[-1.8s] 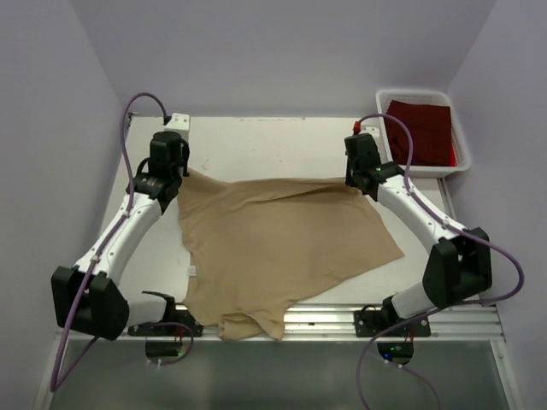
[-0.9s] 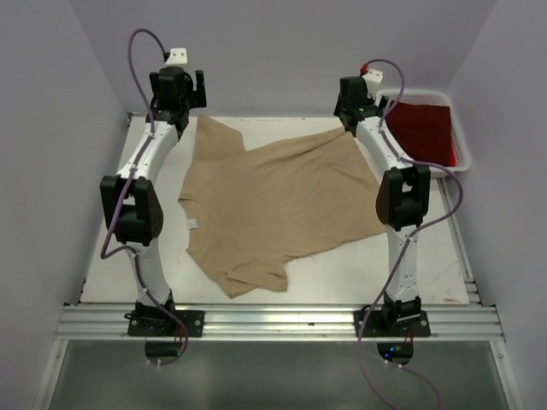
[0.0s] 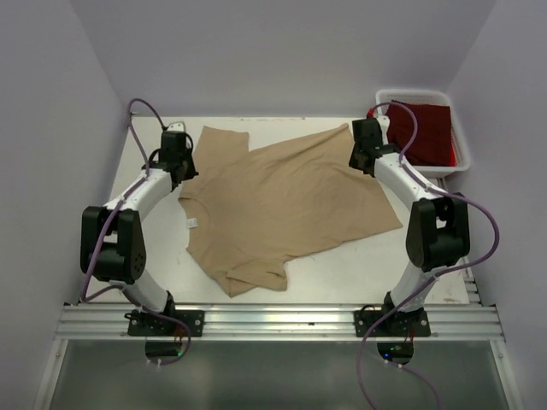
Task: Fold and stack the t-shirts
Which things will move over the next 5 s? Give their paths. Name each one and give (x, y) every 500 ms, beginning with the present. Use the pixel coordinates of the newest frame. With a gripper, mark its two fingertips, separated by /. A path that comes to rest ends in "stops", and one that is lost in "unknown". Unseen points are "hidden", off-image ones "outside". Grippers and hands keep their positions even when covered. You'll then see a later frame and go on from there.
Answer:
tan t-shirt: (275, 202) (275, 202) (266, 194) (259, 189) (257, 188) (257, 188) (257, 188) (257, 188) (259, 190) (264, 197) (268, 203)
robot's left gripper: (189, 172)/(189, 172) (197, 189)/(197, 189) (188, 169)/(188, 169) (183, 153)/(183, 153) (170, 150)/(193, 143) (186, 208)/(212, 204) (182, 210)/(209, 206) (178, 212)/(206, 208) (176, 220)/(204, 216) (180, 230)/(206, 227) (196, 238)/(213, 236)
robot's right gripper: (361, 163)/(361, 163) (352, 178)/(352, 178) (353, 184)/(353, 184) (355, 189)/(355, 189) (353, 189)/(363, 191) (278, 236)/(286, 232) (245, 274)/(252, 269) (237, 264)/(245, 259) (255, 269)/(255, 269) (260, 273)/(260, 273) (273, 284)/(285, 275)

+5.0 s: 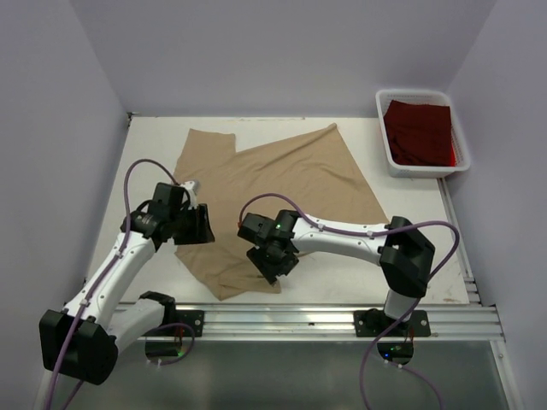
tan t-shirt: (268, 203) (268, 203) (268, 203) (270, 202) (271, 202) (269, 200) (250, 189) (245, 188) (240, 187) (243, 188) (266, 193)
robot's left gripper: (198, 240)/(214, 238) (217, 239)/(217, 239) (222, 229)/(222, 229) (223, 226)/(223, 226) (222, 224)/(222, 224) (222, 211)/(222, 211) (185, 185)/(185, 185) (197, 183)/(206, 182) (202, 220)/(209, 220) (216, 240)/(223, 241) (218, 246)/(224, 247)
robot's right gripper: (272, 283)/(284, 273) (253, 257)/(253, 257) (233, 261)/(233, 261) (227, 268)/(227, 268) (255, 303)/(255, 303) (288, 306)/(288, 306) (296, 254)/(296, 254) (319, 216)/(319, 216) (316, 201)/(316, 201) (326, 204)/(326, 204) (356, 205)/(356, 205)

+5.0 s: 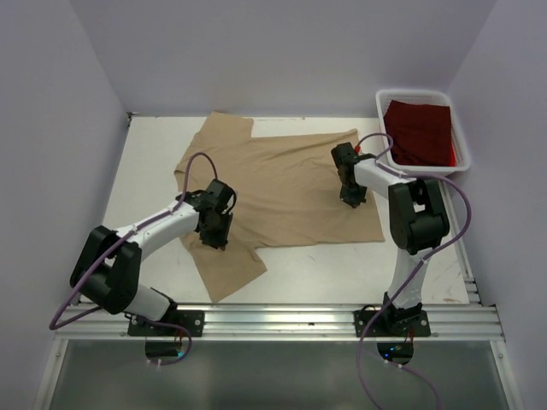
tan t-shirt: (268, 194) (268, 194) (268, 201) (265, 219) (265, 217) (263, 207) (261, 197) (260, 188) stops
robot's left gripper: (219, 247)/(224, 248) (231, 259)/(235, 260) (235, 286)/(238, 287) (235, 291)/(239, 292) (222, 187)/(222, 187) (206, 187)/(206, 187) (207, 178)/(207, 178) (214, 150)/(214, 150) (204, 126)/(210, 125) (210, 195)/(222, 192) (218, 225)/(230, 224)
robot's right gripper: (355, 205)/(355, 205) (353, 200)/(353, 200) (353, 201)/(353, 201) (353, 202)/(353, 202) (342, 186)/(342, 186) (337, 170)/(337, 170) (336, 164)/(336, 164) (335, 149)/(335, 149) (341, 121)/(345, 123) (345, 146)/(362, 151) (341, 135)/(351, 138)

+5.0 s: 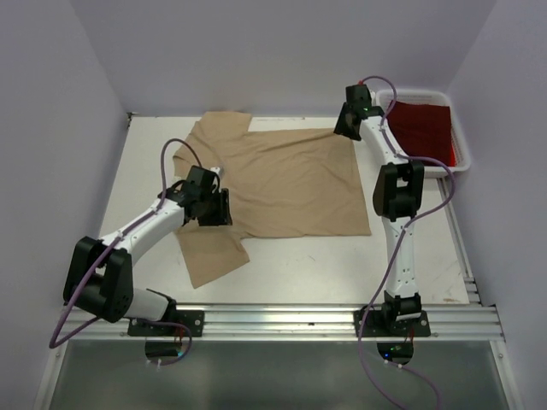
robot's left gripper: (219, 223)/(231, 222) (212, 238)/(224, 237) (212, 239)/(224, 238) (213, 240)/(224, 239) (213, 240)/(224, 239) (213, 240)/(224, 239) (212, 241)/(224, 241) (212, 242)/(223, 241) (212, 242)/(223, 241) (213, 245)/(224, 244) (208, 267)/(219, 269)
robot's right gripper: (340, 134)/(351, 137) (344, 145)/(353, 147) (348, 146)/(353, 147) (351, 147)/(352, 148) (351, 147)/(351, 147) (353, 148)/(353, 148) (359, 144)/(359, 144) (362, 142)/(370, 144) (359, 144)/(365, 146) (369, 171)/(376, 173) (362, 190)/(369, 192)

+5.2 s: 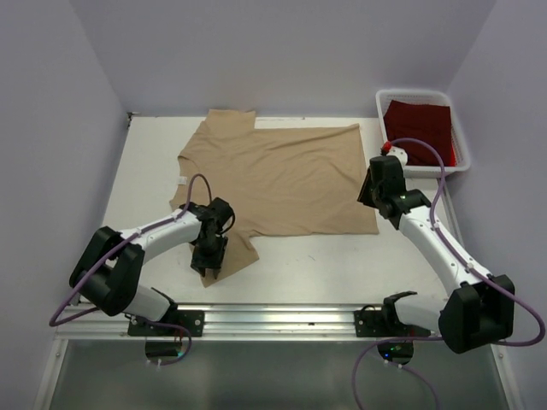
robot's left gripper: (206, 275)/(217, 276) (204, 280)/(216, 281) (209, 281)/(212, 281) (217, 261)/(217, 261) (217, 249)/(217, 249) (216, 251)/(216, 251) (216, 252)/(216, 252) (215, 253)/(215, 253) (214, 253)/(214, 253) (211, 236)/(211, 236) (200, 222)/(200, 222)
robot's right gripper: (363, 193)/(371, 196) (366, 198)/(373, 200) (371, 204)/(376, 206) (370, 229)/(377, 232) (375, 237)/(385, 242) (373, 224)/(385, 230) (372, 227)/(381, 232) (371, 229)/(380, 233) (373, 223)/(373, 224) (377, 222)/(377, 222) (385, 217)/(385, 217)

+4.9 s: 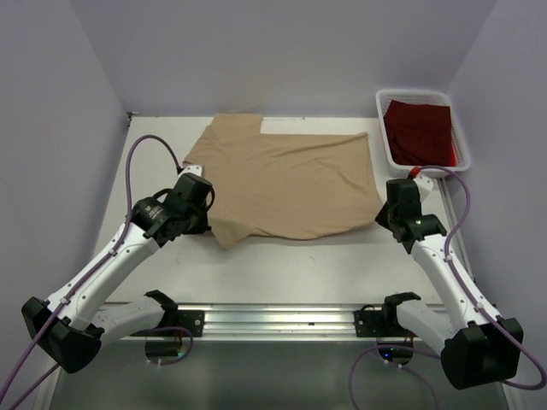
tan t-shirt: (276, 180) (277, 180) (278, 175) (279, 171) (279, 169) (279, 167) (279, 167) (279, 172) (278, 183) (278, 188) (278, 183)
robot's left gripper: (203, 224)/(203, 224) (200, 207)/(200, 207) (205, 186)/(205, 186) (207, 178)/(207, 178) (206, 163)/(206, 163) (206, 166)/(206, 166) (195, 179)/(196, 179) (186, 208)/(186, 208) (181, 221)/(181, 221) (195, 217)/(195, 217) (202, 189)/(202, 189)
robot's right gripper: (385, 216)/(385, 216) (380, 211)/(380, 211) (374, 186)/(374, 186) (381, 184)/(381, 184) (379, 176)/(379, 176) (378, 173)/(378, 173) (383, 183)/(383, 183) (391, 203)/(391, 203) (390, 214)/(390, 214) (380, 215)/(380, 215) (377, 197)/(377, 197)

